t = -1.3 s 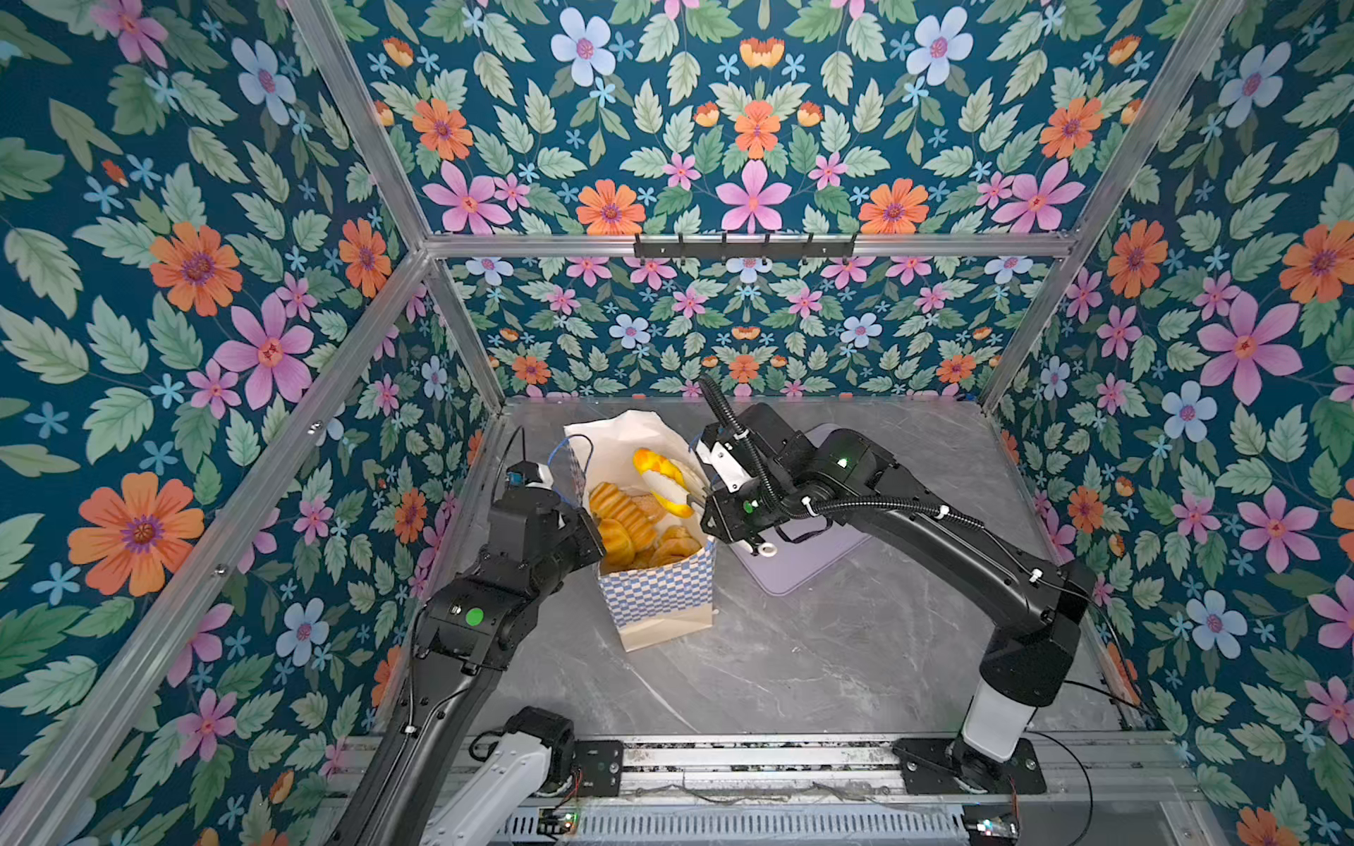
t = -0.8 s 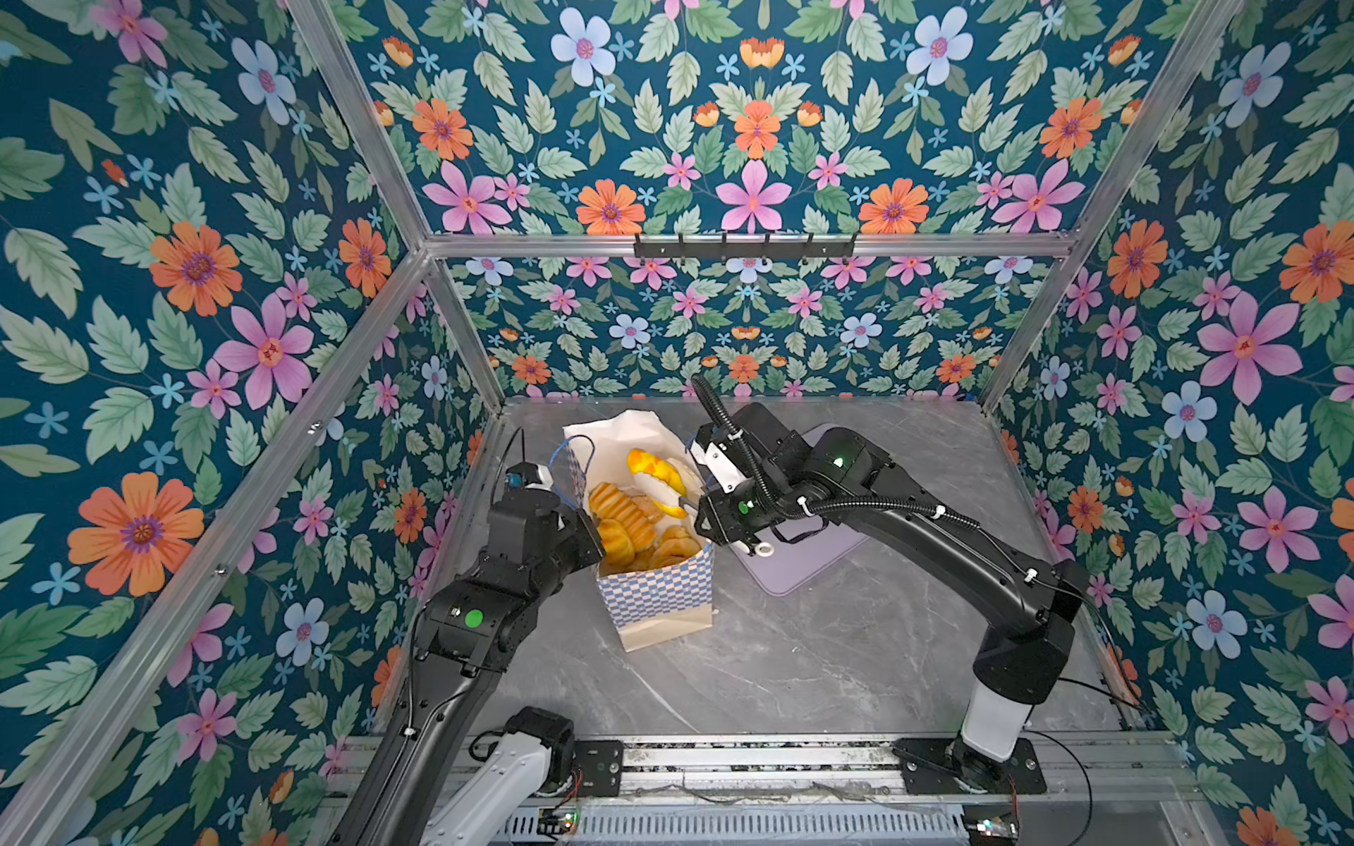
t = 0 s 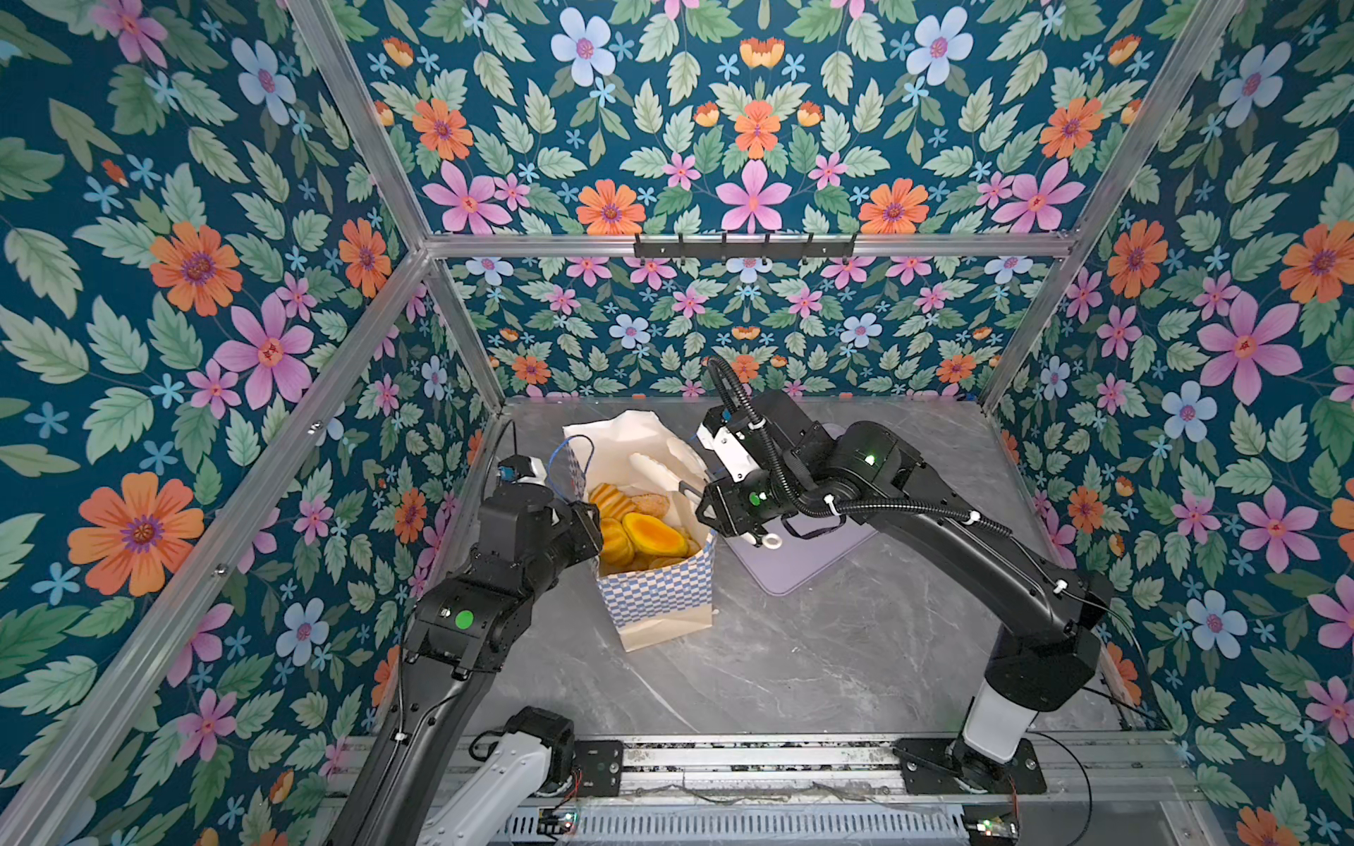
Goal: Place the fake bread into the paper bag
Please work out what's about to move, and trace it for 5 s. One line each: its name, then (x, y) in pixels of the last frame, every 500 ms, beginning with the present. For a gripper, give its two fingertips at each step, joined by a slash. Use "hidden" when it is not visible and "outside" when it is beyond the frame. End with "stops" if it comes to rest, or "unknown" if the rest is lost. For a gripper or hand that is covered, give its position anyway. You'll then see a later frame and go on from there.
tongs with cream tips: (707, 491) (755, 464) (863, 434) (946, 465) (990, 501) (982, 518) (973, 532) (969, 544) stops
robot's left gripper: (573, 518)/(597, 507) (538, 470)/(594, 453) (503, 413)/(575, 396) (483, 383)/(554, 364) (432, 431)/(487, 397) (444, 488)/(489, 451) (447, 503)/(493, 467) (450, 505)/(497, 470) (450, 514)/(499, 480) (466, 554)/(514, 523) (497, 547)/(549, 526)
robot's right gripper: (700, 515)/(724, 504) (730, 479)/(753, 468) (848, 450)/(871, 450) (942, 486)/(962, 501) (971, 512)/(992, 529) (962, 531)/(984, 547) (951, 547)/(981, 568) (945, 550)/(982, 576) (957, 512)/(1004, 545) (959, 512)/(1010, 538) (919, 534)/(970, 547)

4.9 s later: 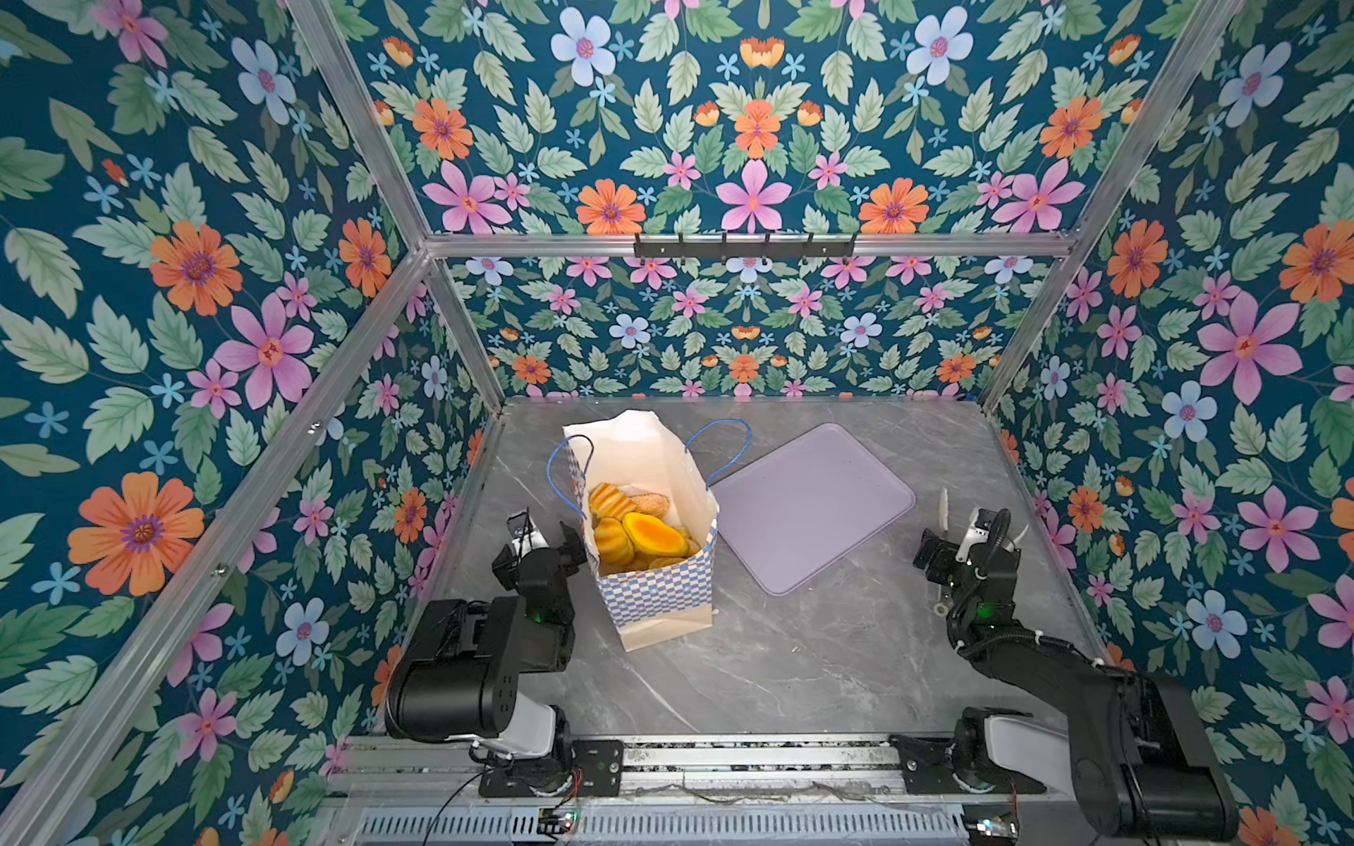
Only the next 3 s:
robot's left gripper: (499, 552)/(550, 530) (508, 542)/(561, 527) (508, 524)/(561, 509) (509, 524)/(562, 510) (501, 539)/(554, 522) (505, 528)/(558, 512) (520, 517)/(572, 507)
robot's right gripper: (926, 533)/(977, 548) (901, 513)/(952, 518) stops

